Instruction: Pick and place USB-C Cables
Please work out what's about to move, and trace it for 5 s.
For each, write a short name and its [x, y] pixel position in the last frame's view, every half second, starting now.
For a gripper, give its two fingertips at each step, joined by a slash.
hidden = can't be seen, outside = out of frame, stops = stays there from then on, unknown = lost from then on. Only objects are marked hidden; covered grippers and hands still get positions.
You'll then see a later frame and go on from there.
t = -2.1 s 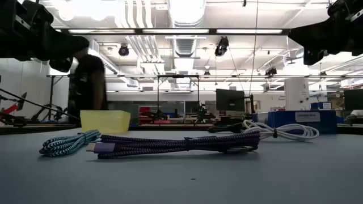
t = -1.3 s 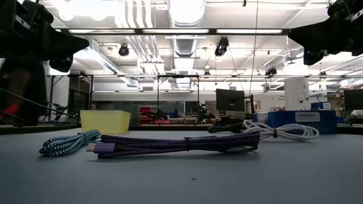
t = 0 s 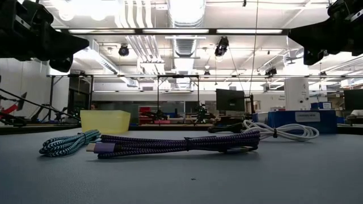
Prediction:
robot's left gripper: [87, 48]/[87, 48] [87, 48]/[87, 48] [87, 48]/[87, 48] [87, 48]/[87, 48] [87, 48]/[87, 48] [87, 50]/[87, 50] [88, 50]/[88, 50] [89, 36]/[89, 36] [88, 19]/[88, 19] [90, 13]/[90, 13] [93, 4]/[93, 4]
robot's right gripper: [289, 44]/[288, 45] [289, 44]/[288, 45] [289, 44]/[288, 45] [289, 44]/[288, 45] [289, 44]/[288, 45] [289, 44]/[288, 44] [289, 44]/[288, 44] [288, 31]/[287, 33] [280, 26]/[279, 28] [263, 25]/[263, 27] [255, 46]/[255, 47]

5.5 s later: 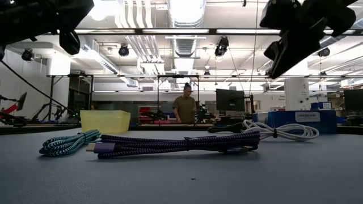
white coiled cable: [280, 131] [280, 131] [280, 131] [280, 131] [273, 122] [249, 94] [209, 41] [208, 14] [205, 10] [198, 12] [198, 13]
robot's left gripper: [97, 7]/[97, 7] [98, 9]/[98, 9] [101, 17]/[101, 17] [102, 19]/[102, 19] [104, 21]/[104, 21] [107, 16]/[107, 16] [130, 16]/[130, 16] [150, 29]/[150, 29] [159, 21]/[159, 21] [166, 20]/[166, 19] [179, 20]/[181, 7]
robot's right gripper: [274, 76]/[273, 77] [277, 80]/[272, 83] [280, 94]/[271, 97] [288, 134]/[280, 133] [286, 140]/[285, 140] [252, 100]/[252, 100] [206, 53]/[206, 53] [205, 26]/[205, 26] [202, 22]/[202, 22] [194, 25]/[194, 25] [194, 26]/[194, 26]

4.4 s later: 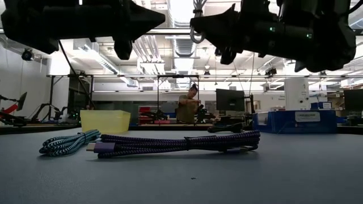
white coiled cable: [198, 12] [198, 12] [197, 15] [197, 15] [198, 15] [198, 14] [175, 24] [144, 51] [123, 60] [118, 68] [117, 80]
robot's left gripper: [164, 18]/[164, 18] [175, 26]/[177, 15] [188, 10]/outside [198, 17]/[202, 3] [207, 10]/[209, 5] [208, 10]/[209, 8] [190, 27]/[190, 26] [149, 63]/[150, 62] [125, 68]/[126, 68] [119, 76]/[120, 76] [115, 88]/[115, 88]
robot's right gripper: [194, 26]/[194, 26] [194, 26]/[194, 26] [193, 29]/[193, 29] [193, 29]/[193, 29] [193, 28]/[193, 28] [193, 25]/[193, 34] [202, 26]/[201, 35] [235, 32]/[233, 38] [249, 35]/[247, 37] [254, 37]/[253, 38] [256, 39]/[255, 41]

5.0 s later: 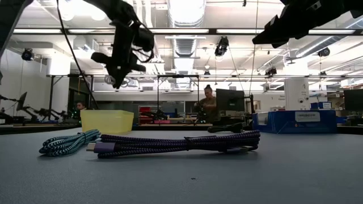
white coiled cable: [117, 80] [117, 92] [115, 101] [109, 109] [111, 113] hidden hidden hidden hidden hidden hidden
robot's left gripper: [115, 88]/[115, 88] [114, 99]/[115, 99] [107, 107]/[108, 107] [103, 117]/[104, 117] [109, 118]/[110, 118] [103, 126]/[105, 126] [104, 127]/[106, 128] [105, 127]/[106, 128] [102, 126]/[108, 128] [104, 106]/[110, 108] [123, 68]/[129, 66]
robot's right gripper: [256, 39]/[255, 41] [257, 42]/[256, 43] [257, 42]/[256, 43] [257, 43]/[256, 44] [257, 43]/[256, 44] [257, 43]/[256, 44] [257, 43]/[256, 44] [257, 43]/[256, 44] [257, 43]/[256, 44] [257, 41]/[255, 42] [247, 18]/[246, 19]

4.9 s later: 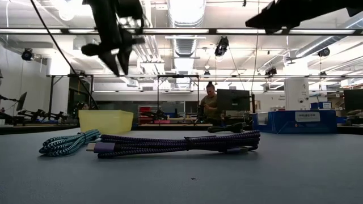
teal braided cable: [70, 143] [70, 143] [70, 143] [70, 143] [70, 143] [70, 143] [65, 142] [58, 141] [103, 98] [148, 54] [182, 16]
robot's left gripper: [119, 75]/[126, 74] [147, 49]/[153, 43] [137, 60]/[147, 51] [85, 96]/[100, 91] [78, 125]/[92, 125] [75, 134]/[89, 135] [72, 144]/[84, 144] [78, 143]/[80, 144] [117, 111]/[119, 111] [186, 42]/[187, 41] outside
robot's right gripper: [249, 23]/[247, 24] [246, 11]/[244, 12] [244, 2]/[243, 3] [244, 3]/[243, 3] [245, 7]/[243, 8] [245, 8]/[244, 8] [245, 8]/[244, 9] [245, 9]/[244, 10] [245, 10]/[244, 11] [237, 10]/[236, 11] [227, 2]/[221, 10]

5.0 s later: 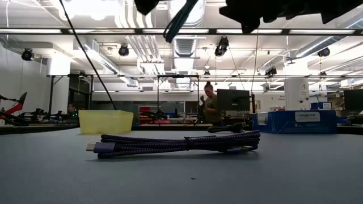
teal braided cable: [182, 16] [174, 8] [178, 16] [166, 48] [135, 74] [113, 88] [108, 90] [101, 92] [103, 101] [106, 107] [108, 107]
robot's left gripper: outside outside [188, 2]/[189, 1] [170, 48]/[170, 48] [136, 77]/[136, 77] [117, 89]/[118, 89] [111, 91]/[112, 91] [101, 94]/[102, 94] [108, 101]/[110, 101] [109, 108]/[110, 108] [111, 107]/[112, 107]
robot's right gripper: [227, 2]/[221, 10] outside/[219, 0] [232, 2]/[227, 7] [246, 2]/[241, 8] [248, 4]/[243, 10] [248, 4]/[243, 10] [246, 8]/[242, 13] stops

